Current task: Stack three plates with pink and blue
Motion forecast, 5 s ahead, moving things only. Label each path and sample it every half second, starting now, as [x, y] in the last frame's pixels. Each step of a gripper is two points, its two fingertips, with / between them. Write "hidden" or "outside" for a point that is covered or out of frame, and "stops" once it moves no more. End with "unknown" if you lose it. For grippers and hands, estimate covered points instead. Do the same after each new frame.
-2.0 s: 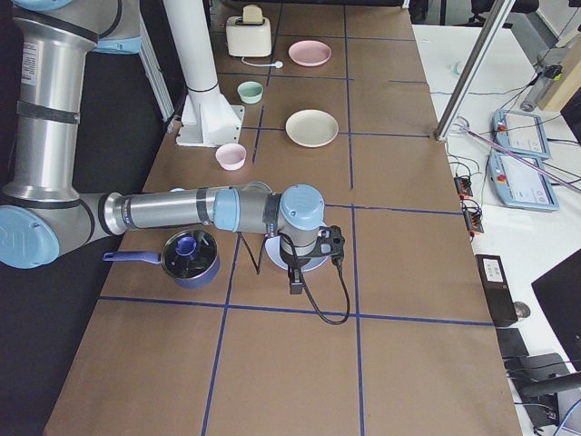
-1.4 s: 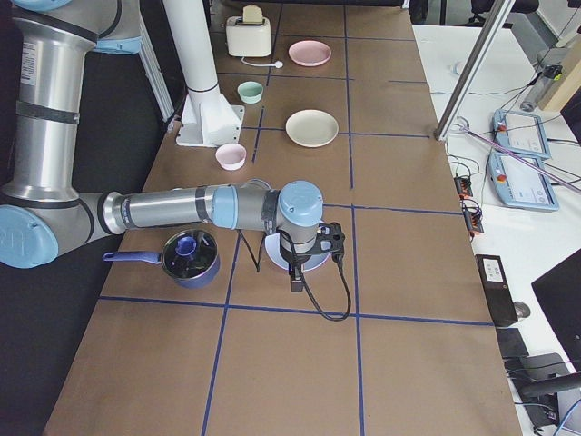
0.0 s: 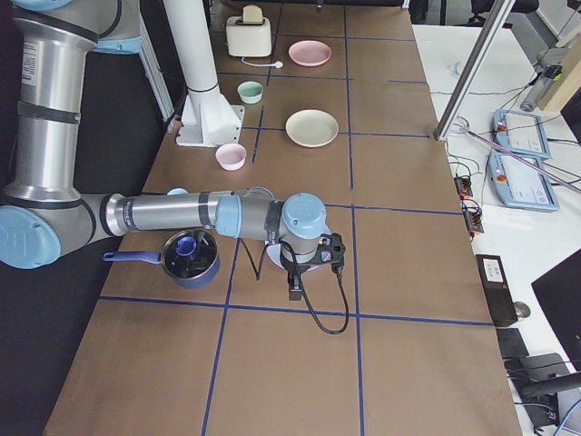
pink plate: [310, 53] [310, 53] [310, 53] [311, 54] [320, 60] [318, 78] [304, 111] [305, 121] [309, 125] stops
robot's left gripper: [319, 4]/[316, 12] [318, 22]/[316, 29] [314, 36]/[313, 42] [311, 43]/[310, 47] [315, 50]/[315, 50] [324, 65]/[324, 65] [307, 102]/[307, 102] [304, 111]/[303, 111] [320, 100]/[318, 102] [328, 82]/[328, 84] [328, 79]/[328, 80]

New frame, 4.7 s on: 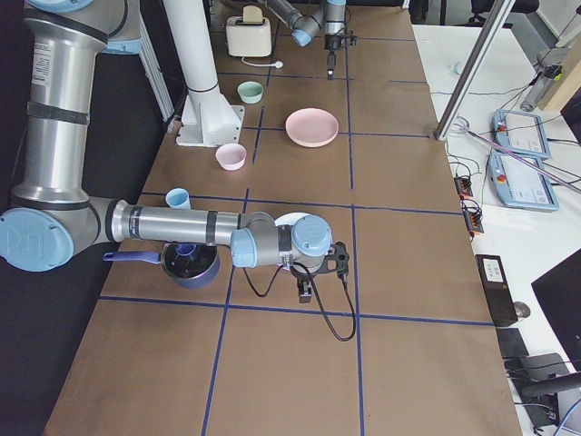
blue plate: [299, 242] [299, 242] [299, 242] [299, 242] [304, 212] [313, 164] [321, 118] [318, 120] [315, 122] stops
robot's left gripper: [328, 80]/[328, 81] [328, 79]/[328, 80] [328, 78]/[328, 80] [328, 78]/[328, 80] [328, 78]/[328, 80] [328, 78]/[328, 80] [328, 79]/[328, 80] [328, 78]/[328, 80] [328, 76]/[328, 78] [334, 63]/[332, 65] [345, 35]/[342, 40]
robot's right gripper: [300, 264]/[302, 294] [294, 263]/[294, 291] [294, 261]/[293, 287] [296, 267]/[295, 282] [307, 253]/[307, 255] [321, 189]/[321, 190] [316, 142]/[316, 143] [309, 138]/[309, 139] [315, 135]/[311, 150] [330, 164]/[324, 188] [330, 221]/[330, 248]

